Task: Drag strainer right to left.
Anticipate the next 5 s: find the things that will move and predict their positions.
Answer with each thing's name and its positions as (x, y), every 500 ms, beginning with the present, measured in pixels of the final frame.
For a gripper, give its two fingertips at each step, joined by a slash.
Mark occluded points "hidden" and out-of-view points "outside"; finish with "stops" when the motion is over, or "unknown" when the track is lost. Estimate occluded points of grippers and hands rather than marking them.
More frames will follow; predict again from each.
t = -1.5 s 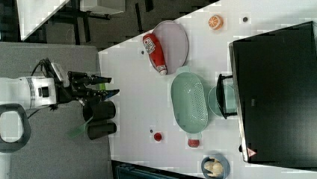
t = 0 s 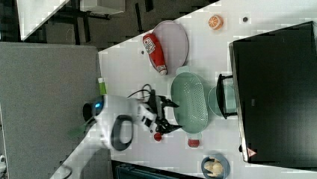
green oval strainer: (189, 103) (189, 103) (187, 105) (182, 106) (172, 106) (161, 108) (151, 109) (143, 108) (137, 108) (132, 108) (131, 109)
black robot gripper: (179, 106)/(182, 127) (189, 96)/(192, 116) (188, 98)/(190, 117) (180, 102)/(181, 120) (170, 102)/(171, 120) (158, 103)/(158, 120) (148, 103)/(149, 120) (140, 103)/(141, 119) (135, 103)/(136, 118) (131, 103)/(133, 118) (123, 100)/(126, 116)

